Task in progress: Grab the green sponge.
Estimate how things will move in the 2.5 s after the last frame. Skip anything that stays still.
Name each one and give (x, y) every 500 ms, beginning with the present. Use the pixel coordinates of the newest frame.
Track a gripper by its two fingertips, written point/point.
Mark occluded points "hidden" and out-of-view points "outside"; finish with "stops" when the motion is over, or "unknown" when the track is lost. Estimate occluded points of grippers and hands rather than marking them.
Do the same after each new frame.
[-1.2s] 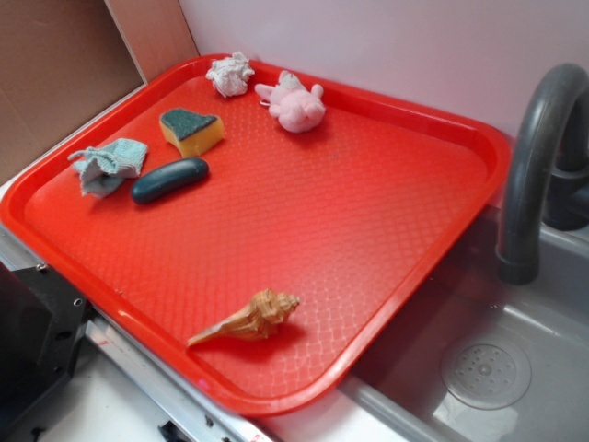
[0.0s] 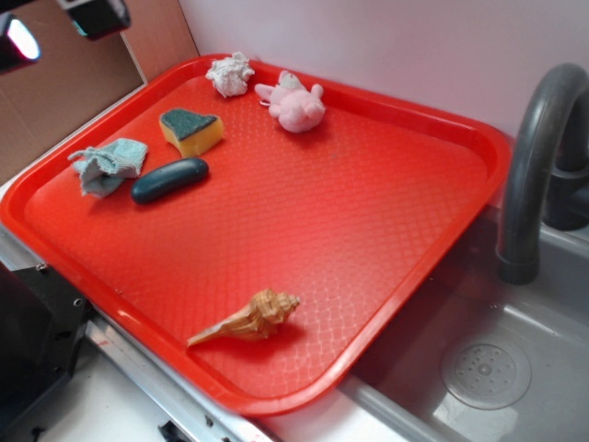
green and yellow sponge: (192, 132) (192, 132) (192, 132) (184, 116) (170, 91) (156, 65)
robot's right gripper: (35, 63)/(107, 36) (102, 93)/(162, 57) (138, 122)/(190, 88) (165, 144)/(216, 113) (181, 149)/(218, 127) (157, 103)/(197, 87)

